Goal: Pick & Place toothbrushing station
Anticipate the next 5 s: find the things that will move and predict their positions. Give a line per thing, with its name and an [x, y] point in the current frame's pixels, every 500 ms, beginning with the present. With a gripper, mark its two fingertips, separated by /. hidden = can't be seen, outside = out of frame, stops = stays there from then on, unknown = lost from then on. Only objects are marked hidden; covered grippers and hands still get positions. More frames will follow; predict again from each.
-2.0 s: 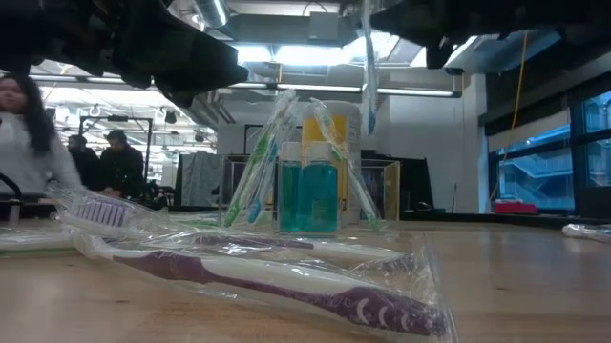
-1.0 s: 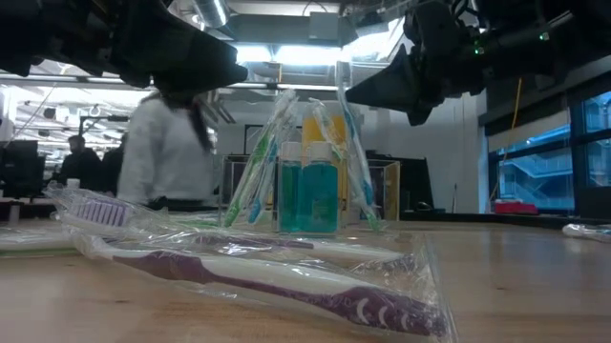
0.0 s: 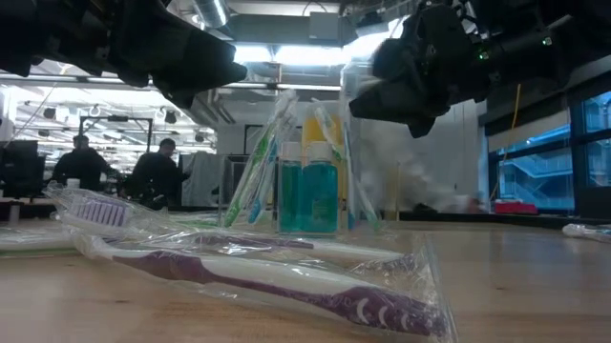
wrapped green and white toothbrush: [100, 227] [100, 227] [100, 227] [100, 227] [100, 227] [100, 227] [100, 227] [102, 199] [164, 88] hidden hidden
robot's left gripper: [247, 74]/[237, 58] [245, 75]/[235, 59] [229, 25]/[209, 3] [107, 94]/[64, 85] [110, 164]/[70, 162] [106, 233]/[68, 239] [90, 248]/[61, 253] [80, 243]/[75, 244] [189, 44]/[186, 43] outside outside
robot's right gripper: [350, 109]/[351, 113] [351, 92]/[355, 113] [387, 34]/[377, 73] [406, 16]/[388, 60] [410, 11]/[390, 60] [409, 15]/[391, 58] [409, 18]/[392, 58] [408, 19]/[393, 56] [408, 21]/[394, 53] outside/[387, 7] outside

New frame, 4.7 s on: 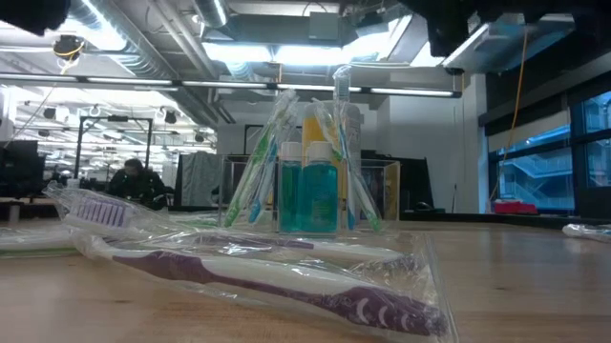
robot's right gripper: outside outside outside outside outside outside outside [322, 12]/[323, 12] outside outside outside

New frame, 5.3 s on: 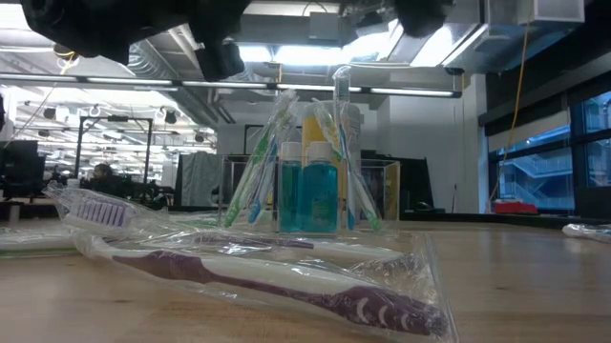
wrapped green and white toothbrush: hidden hidden hidden [181, 3] [189, 5] [226, 26] [263, 48] [268, 36] [272, 53] [272, 86] [272, 118]
robot's left gripper: outside outside outside outside outside outside [285, 49]/[285, 47] [285, 42]/[286, 41] [286, 62]/[287, 61] [281, 103]/[282, 102] [285, 138]/[286, 137]

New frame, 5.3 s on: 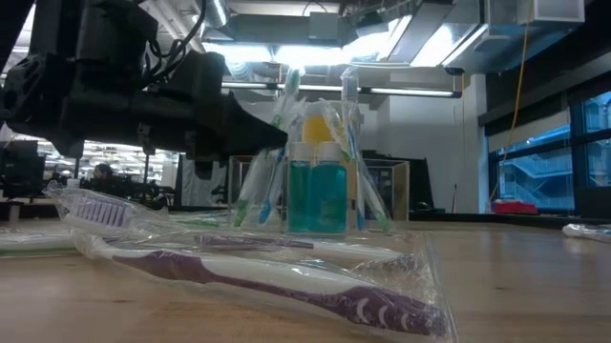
wrapped green and white toothbrush: [272, 137] [276, 139] [279, 140] [278, 151] [277, 157] stops
robot's left gripper: [285, 143]/[287, 140] [284, 143]/[289, 136] [285, 139]/[291, 126] [280, 119]/[287, 106] [263, 55]/[269, 40] [235, 11]/outside [226, 14]/outside stops
robot's right gripper: outside outside outside outside outside outside outside [519, 39]/[518, 56] [551, 125]/[555, 132] outside outside

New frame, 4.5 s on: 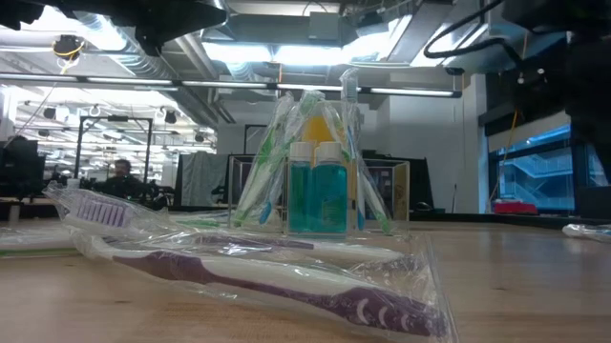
wrapped blue and white toothbrush: [596, 232] [596, 232] [596, 232] [596, 232] [591, 233] [580, 227] [551, 170] [485, 65] [420, 46] [378, 73] [375, 110]
robot's left gripper: [227, 15]/outside [227, 16]/outside [228, 14]/outside [228, 7]/outside [228, 8]/outside [226, 8]/outside [226, 7]/outside [226, 7]/outside outside [232, 5]/outside [232, 3]/outside
robot's right gripper: outside outside outside outside outside outside [593, 191]/[593, 191] [467, 59]/[467, 60] [407, 36]/[407, 37] [367, 67]/[367, 68] [360, 112]/[361, 113]

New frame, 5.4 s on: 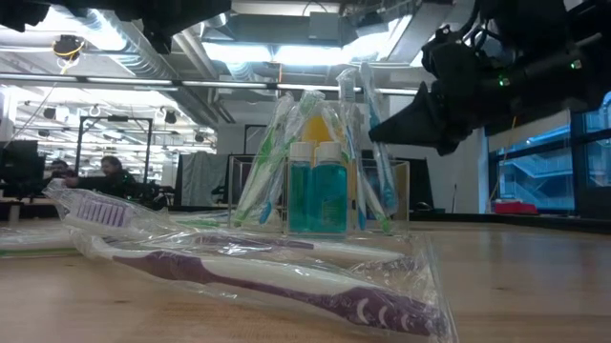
wrapped blue and white toothbrush: [379, 139] [374, 141] [368, 143] [362, 143] [356, 143] stops
robot's left gripper: [232, 3]/outside [232, 3]/outside [232, 3]/outside [232, 4]/outside outside [206, 62]/[201, 46] [184, 125]/[184, 122] [196, 172]/[205, 168] [211, 184]/[220, 179] [213, 215]/[224, 213] [204, 230]/[212, 231]
robot's right gripper: [370, 137]/[371, 137] [374, 149]/[375, 152] [370, 144]/[373, 153] [374, 133]/[378, 145] [397, 83]/[395, 98] [408, 36]/[403, 62] [409, 34]/[403, 64] [408, 35]/[403, 63] [409, 35]/[403, 66] [409, 37]/[404, 66] [411, 49]/[406, 74]

